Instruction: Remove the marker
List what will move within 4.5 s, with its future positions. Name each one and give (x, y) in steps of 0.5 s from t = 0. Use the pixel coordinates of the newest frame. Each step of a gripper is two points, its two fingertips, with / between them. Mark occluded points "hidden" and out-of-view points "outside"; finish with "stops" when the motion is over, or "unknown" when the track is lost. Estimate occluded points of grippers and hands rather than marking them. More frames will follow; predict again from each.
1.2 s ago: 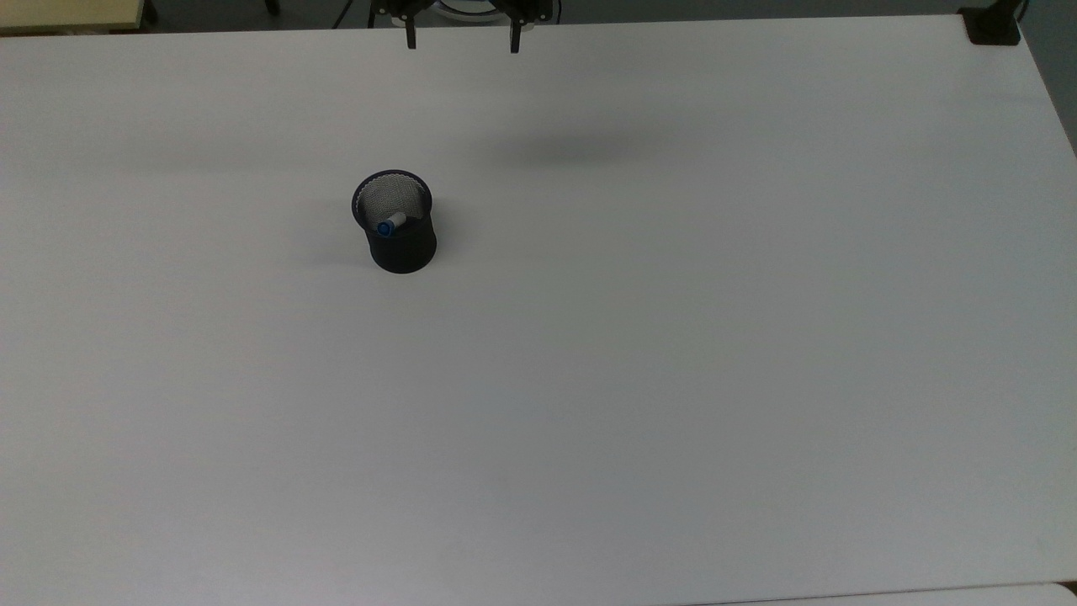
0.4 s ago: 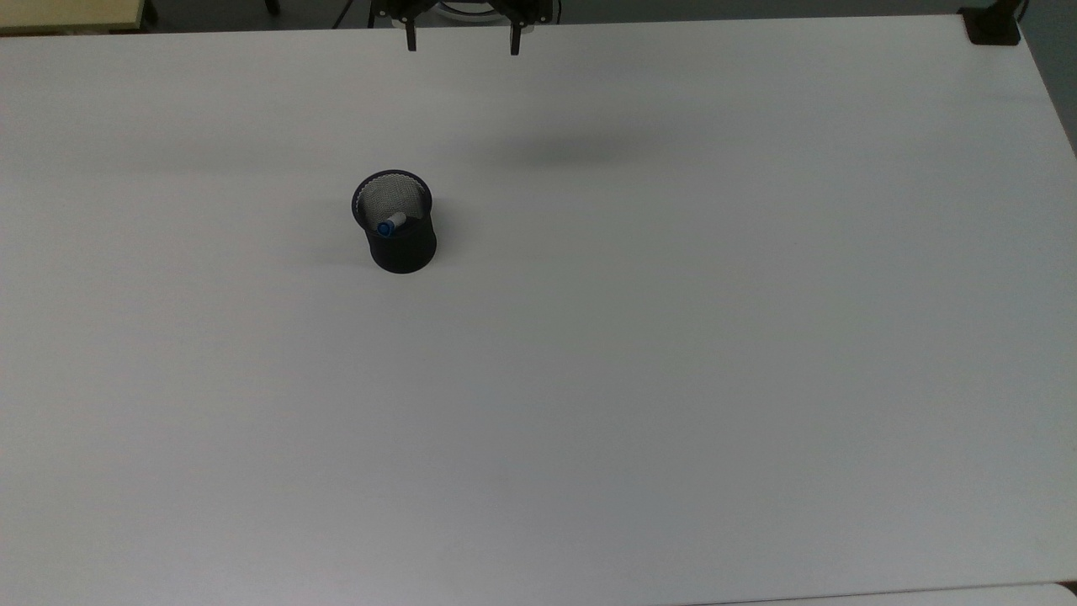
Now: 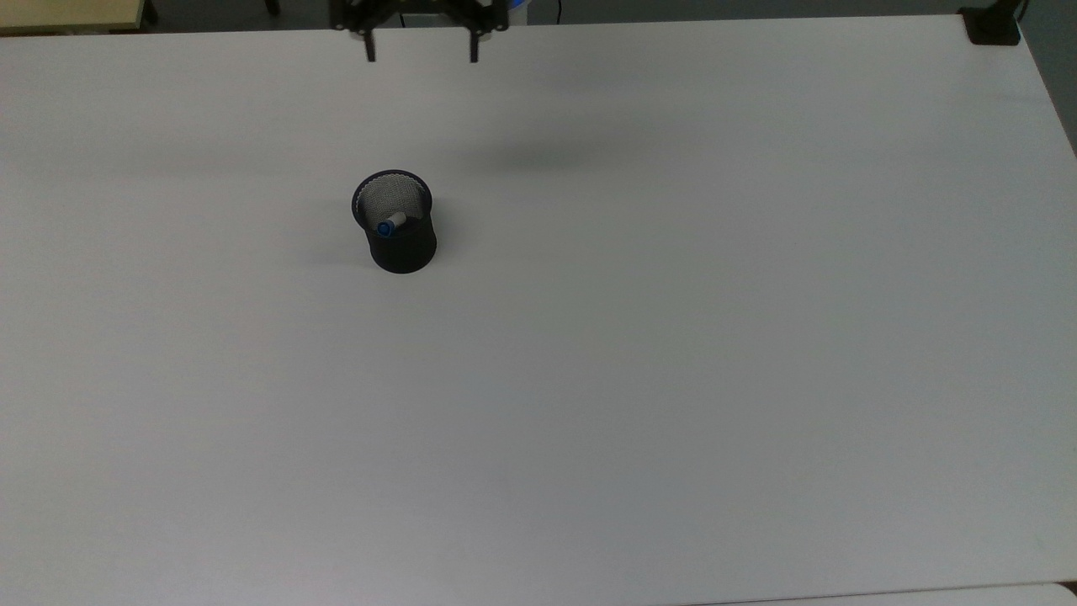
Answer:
marker with blue cap: (394, 222) (394, 222) (394, 222) (394, 222) (391, 223) (379, 219) (391, 174) (457, 135) (546, 192) (528, 258)
gripper: (379, 56)/(470, 57) (338, 132)/(423, 132) (348, 198)/(406, 197) (361, 226)/(403, 225) (372, 231)/(393, 231) (371, 229)/(387, 229) (349, 169)/(365, 169) (465, 145)/(481, 143) (557, 197)/(573, 194) (545, 225)/(602, 219)

